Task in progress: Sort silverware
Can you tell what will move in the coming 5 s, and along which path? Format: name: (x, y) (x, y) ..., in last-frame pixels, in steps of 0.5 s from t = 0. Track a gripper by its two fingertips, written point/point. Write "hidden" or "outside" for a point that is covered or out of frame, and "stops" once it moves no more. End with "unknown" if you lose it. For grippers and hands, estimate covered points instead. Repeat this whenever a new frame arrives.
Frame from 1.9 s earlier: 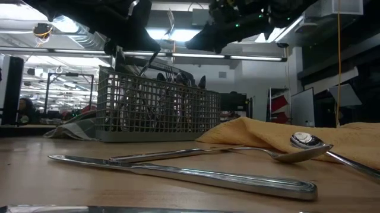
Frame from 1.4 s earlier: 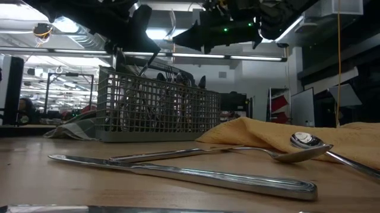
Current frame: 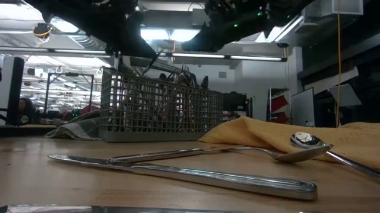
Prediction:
small silver spoon: hidden hidden hidden hidden hidden hidden hidden hidden (239, 93) (220, 48) (200, 25)
robot's left gripper: (156, 56)/(157, 56) (147, 20)/(147, 19) (137, 26)/(137, 25) (136, 30)/(136, 29) (135, 32)/(135, 31) (133, 37)/(133, 36) (132, 39)/(132, 39) (132, 39)/(132, 39) (132, 39)/(132, 39) (132, 39)/(132, 39) (136, 32)/(136, 32)
robot's right gripper: (184, 48)/(185, 50) (220, 63)/(221, 64) (240, 96)/(241, 96) (233, 118)/(235, 118) (230, 132)/(232, 132) (227, 137)/(230, 137) (230, 138)/(230, 138) (231, 126)/(232, 126) (236, 89)/(236, 89) (217, 47)/(217, 48) (189, 10)/(189, 10)

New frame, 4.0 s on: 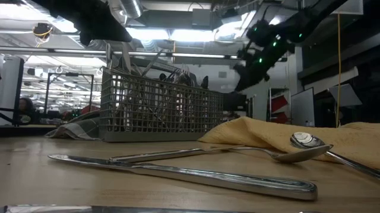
small silver spoon: (239, 93) (220, 48) (200, 25) (179, 35) (176, 43) (175, 55) (174, 66) (175, 67) (182, 98) (182, 99) (183, 101)
robot's left gripper: (132, 39)/(132, 39) (132, 39)/(132, 39) (136, 32)/(136, 32) (150, 29)/(151, 28) (163, 30)/(164, 29) (172, 28)/(173, 28) (177, 38)/(177, 38) (177, 38)/(177, 38) (177, 37)/(178, 36) (177, 37)/(177, 37) (184, 20)/(185, 20)
robot's right gripper: (236, 89)/(236, 89) (217, 47)/(217, 48) (189, 10)/(189, 10) (174, 28)/(174, 28) (173, 36)/(173, 36) (172, 50)/(172, 50) (174, 63)/(174, 63) (174, 66)/(175, 66) (180, 87)/(183, 87) (190, 70)/(192, 71) (201, 42)/(200, 44)

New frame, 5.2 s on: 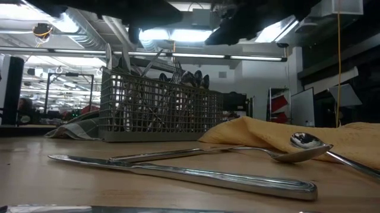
large silver spoon: (336, 156) (336, 156) (336, 156) (336, 156) (329, 153) (316, 140) (298, 121) (293, 113) (303, 110) (301, 109) (298, 108)
robot's left gripper: (182, 17)/(182, 16) (167, 22)/(167, 20) (154, 47)/(153, 46) (154, 46)/(154, 46) (154, 47)/(154, 46) (154, 47)/(154, 46) (154, 47)/(154, 46) (175, 53)/(175, 52) (207, 82)/(208, 81) (248, 98)/(249, 98) (238, 139)/(240, 139)
robot's right gripper: (211, 38)/(206, 42) (251, 32)/(250, 49) (287, 88)/(298, 98) (312, 155)/(327, 160) (312, 161)/(318, 162) (301, 146)/(303, 147) (263, 114)/(264, 115) (277, 114)/(277, 114) (286, 112)/(286, 113) stops

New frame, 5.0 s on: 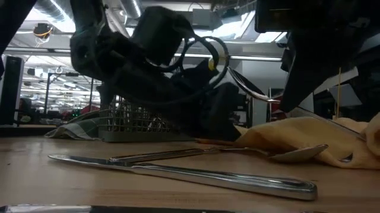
large silver spoon: (298, 108) (299, 104) (306, 56) (292, 45) (252, 28) (212, 17) (196, 20) (190, 40) (185, 65) (178, 81) (169, 91)
silver table knife: (181, 154) (172, 152) stops
yellow towel: (299, 140) (299, 139) (304, 131) (303, 134) (296, 143) stops
robot's left gripper: (238, 139)/(240, 139) (238, 142)/(239, 142) (247, 114)/(248, 114) (250, 59)/(251, 58) (221, 14)/(222, 13) (175, 14)/(175, 13) (147, 33)/(147, 32) (145, 34)/(146, 34) stops
robot's right gripper: (286, 111)/(285, 111) (292, 109)/(291, 109) (292, 56)/(292, 59) (262, 30)/(262, 32) (236, 13)/(237, 13) (201, 5)/(202, 5) (189, 9)/(189, 9) (192, 24)/(192, 25) (182, 62)/(183, 62) (182, 65)/(184, 66) (184, 54)/(188, 56)

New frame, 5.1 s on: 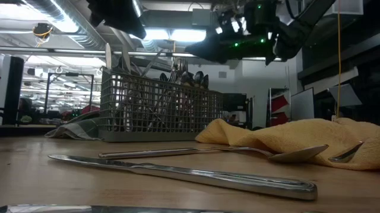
silver table knife: (172, 152) (172, 152) (172, 152) (172, 152) (169, 151) (158, 151) (148, 150) (134, 149) (117, 148) (106, 147) (106, 147)
robot's left gripper: (145, 37)/(146, 36) (151, 49)/(152, 48) (182, 87)/(182, 84) (199, 121)/(202, 118) (192, 148)/(193, 150) (170, 152)/(170, 156) (158, 154)/(159, 158) (143, 160)/(143, 162) (117, 148)/(116, 150) (118, 147)/(120, 149) (123, 145)/(130, 146)
robot's right gripper: (186, 49)/(189, 52) (194, 32)/(195, 36) (216, 19)/(212, 26) (273, 27)/(263, 40) (281, 38)/(271, 50) (283, 40)/(272, 51) (285, 42)/(274, 54) (286, 43)/(275, 55) (288, 46)/(277, 57) stops

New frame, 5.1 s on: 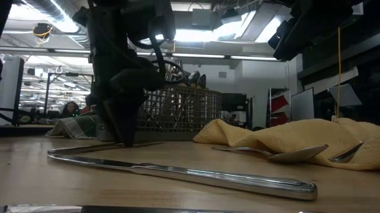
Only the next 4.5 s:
silver table knife: (106, 147) (108, 146) (107, 145) (106, 144) (117, 128) (133, 90) (147, 54) (147, 38) (135, 47) (120, 64)
robot's left gripper: (122, 145)/(128, 146) (114, 154)/(117, 156) (116, 149)/(118, 150) (118, 145)/(119, 145) (130, 136)/(131, 136) (159, 91)/(161, 89) (167, 46)/(169, 44) (157, 29)/(158, 28) (138, 42)/(140, 42) (128, 56)/(130, 56)
robot's right gripper: (288, 46)/(277, 57) (288, 46)/(277, 57) (288, 46)/(277, 57) (288, 46)/(277, 57) (288, 46)/(277, 57) (289, 45)/(278, 56) (273, 29)/(264, 38) (270, 32)/(262, 39) stops

